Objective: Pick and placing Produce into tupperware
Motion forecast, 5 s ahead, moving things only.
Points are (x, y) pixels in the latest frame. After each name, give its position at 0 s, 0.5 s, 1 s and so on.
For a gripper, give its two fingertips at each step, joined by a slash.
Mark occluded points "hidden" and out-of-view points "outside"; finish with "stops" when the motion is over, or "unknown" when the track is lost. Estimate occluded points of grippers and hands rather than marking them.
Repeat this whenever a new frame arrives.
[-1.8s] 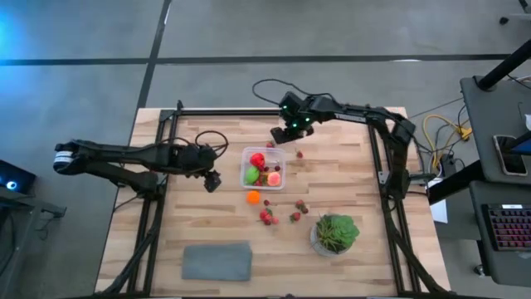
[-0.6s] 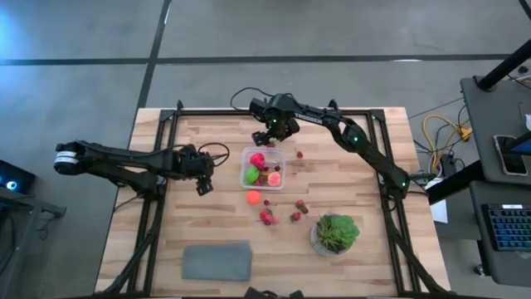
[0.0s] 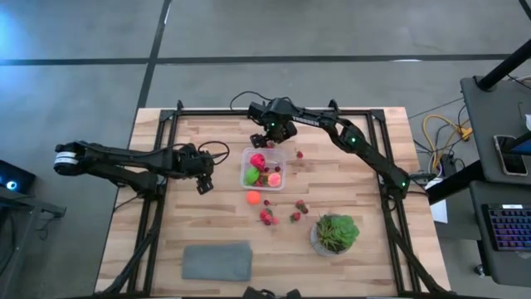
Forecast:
red strawberry: (270, 145) (273, 145) (275, 144) hidden hidden (275, 165) (275, 165) (275, 165) (275, 165) (275, 165) hidden
robot's left gripper: (205, 162)/(211, 173) (206, 162)/(212, 173) (206, 162)/(212, 173) (214, 160)/(220, 171) (216, 159)/(224, 169) (218, 161)/(225, 171) (221, 159)/(228, 168) stops
robot's right gripper: (266, 148)/(278, 144) (269, 150)/(279, 146) (271, 147)/(278, 144) (266, 157)/(271, 153) (271, 164)/(275, 152) (290, 156)/(298, 144) (300, 159)/(306, 148) (296, 160)/(303, 151) (297, 158)/(301, 153) (301, 158)/(304, 154) (283, 158)/(285, 155)

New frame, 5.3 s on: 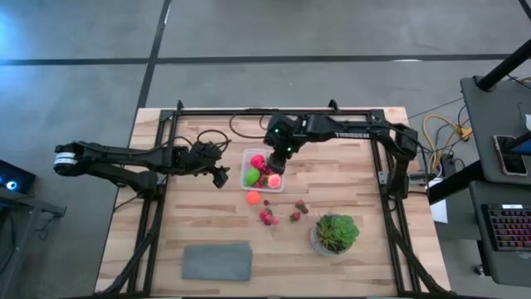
robot's left gripper: (222, 158)/(229, 167) (223, 162)/(230, 171) (232, 182)/(236, 193) (243, 199)/(252, 205) (242, 194)/(252, 200) (244, 196)/(256, 201) (244, 198)/(256, 201) (247, 202)/(259, 204) (249, 197)/(260, 199) (254, 194)/(265, 195) (253, 199)/(269, 200)
robot's right gripper: (269, 164)/(270, 160) (268, 163)/(273, 155) (287, 142)/(296, 133) (318, 138)/(329, 130) (330, 147)/(343, 142) (332, 153)/(345, 149) (334, 149)/(345, 141) (334, 147)/(345, 139) stops

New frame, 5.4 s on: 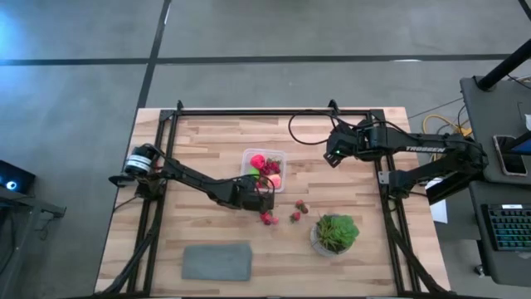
small orange: hidden hidden hidden (256, 167) (261, 180) stops
robot's left gripper: (252, 198)/(268, 199) (252, 198)/(263, 199) (254, 197)/(265, 199) (255, 161)/(265, 164) (261, 168)/(274, 174) (254, 200)/(261, 213) (235, 193)/(241, 208) (224, 190)/(228, 204) (215, 190)/(218, 203) (214, 183)/(217, 196) (213, 180)/(217, 193)
robot's right gripper: (334, 144)/(345, 135) (334, 143)/(345, 134) (334, 143)/(345, 134) (335, 144)/(345, 135) (335, 144)/(345, 135) (333, 169)/(339, 158) (321, 185)/(326, 177) (311, 198)/(318, 189) (303, 212)/(311, 203) stops

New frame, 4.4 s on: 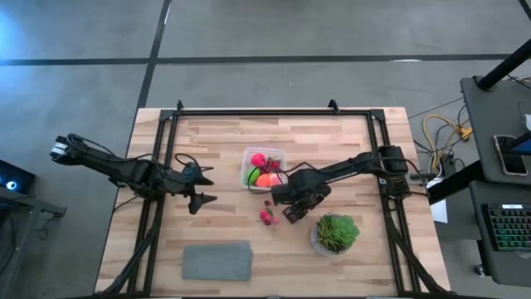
robot's left gripper: (213, 183)/(217, 197) (213, 181)/(217, 194) (212, 179)/(217, 192) (212, 179)/(217, 192) (212, 179)/(217, 192) (213, 179)/(217, 192) (212, 178)/(217, 190) (213, 181)/(218, 193) (234, 196)/(237, 209) (258, 204)/(263, 218) (260, 209)/(269, 220)
robot's right gripper: (304, 213)/(313, 206) (301, 213)/(310, 206) (302, 215)/(310, 207) (304, 213)/(308, 210) (284, 204)/(287, 201) (267, 162)/(272, 159) (276, 170)/(285, 162) (298, 197)/(304, 185) (302, 196)/(314, 189) (327, 176)/(341, 171) (336, 174)/(348, 170)

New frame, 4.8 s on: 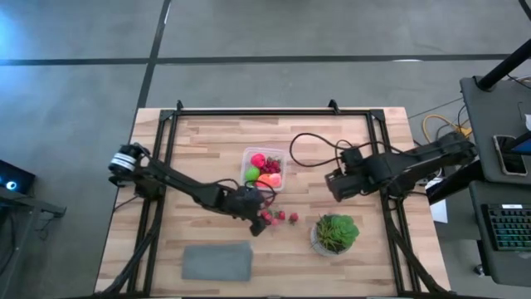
large red strawberry: (265, 214) (265, 214) hidden hidden hidden hidden hidden hidden (265, 171) stops
dark red cherry: (267, 222) hidden hidden hidden hidden hidden hidden hidden (256, 225) stops
robot's left gripper: (261, 207)/(268, 220) (261, 207)/(270, 218) (263, 206)/(269, 220) (266, 206)/(272, 221) (265, 207)/(270, 222) (265, 207)/(270, 222) (265, 210)/(269, 221) (270, 210)/(272, 219) (264, 164)/(270, 172) (255, 160)/(266, 169) (247, 185)/(253, 200)
robot's right gripper: (338, 172)/(351, 167) (336, 176)/(348, 171) (336, 174)/(348, 170) (336, 174)/(348, 170) (336, 174)/(348, 170) (336, 174)/(348, 169) (335, 174)/(347, 170) (335, 174)/(347, 170) (335, 174)/(347, 170) (331, 180)/(342, 175) (308, 206)/(313, 195)

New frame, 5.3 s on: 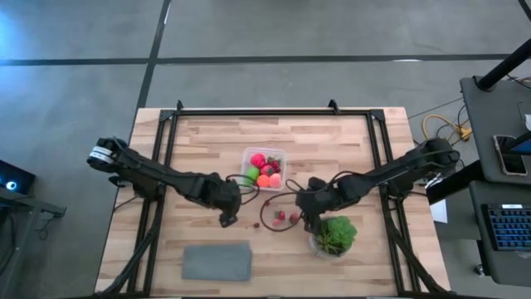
robot's left gripper: (228, 194)/(235, 210) (211, 194)/(217, 209) (204, 192)/(210, 206) (200, 191)/(207, 205) (201, 192)/(208, 205) (204, 192)/(211, 206) (204, 193)/(211, 206) stops
robot's right gripper: (301, 218)/(303, 205) (298, 210)/(304, 200) (293, 224)/(296, 211) (295, 224)/(297, 212) (294, 223)/(296, 213) (292, 219)/(294, 213) (292, 220)/(294, 212) (292, 223)/(293, 211) (291, 221)/(292, 211) (289, 217)/(291, 210) (274, 177)/(279, 170)

